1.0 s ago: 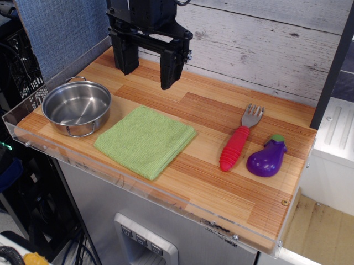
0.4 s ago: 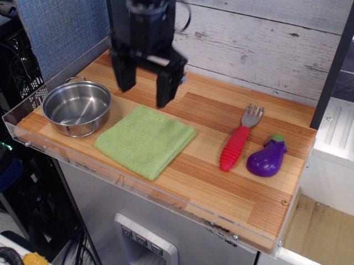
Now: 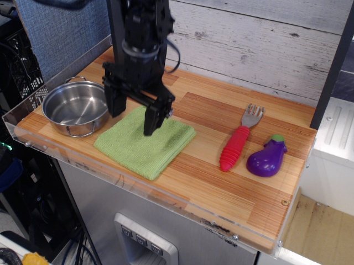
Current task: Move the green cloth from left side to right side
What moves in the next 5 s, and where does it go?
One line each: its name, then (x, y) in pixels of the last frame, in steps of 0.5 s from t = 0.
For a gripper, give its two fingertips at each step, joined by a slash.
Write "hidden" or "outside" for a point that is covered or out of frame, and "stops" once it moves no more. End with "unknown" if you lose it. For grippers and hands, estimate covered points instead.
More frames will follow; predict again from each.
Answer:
green cloth: (145, 141) (145, 141) (145, 141) (147, 141) (155, 130) (173, 109) (183, 97) (186, 97) (190, 97) stops
black robot gripper: (115, 116)/(148, 135) (117, 127)/(149, 143) (119, 137)/(150, 151) (122, 137)/(151, 153) (131, 128)/(159, 142) (150, 107)/(178, 119) (160, 97)/(190, 107) (163, 95)/(194, 103) (167, 92)/(198, 100) (175, 67)/(209, 75) (175, 52)/(211, 60)

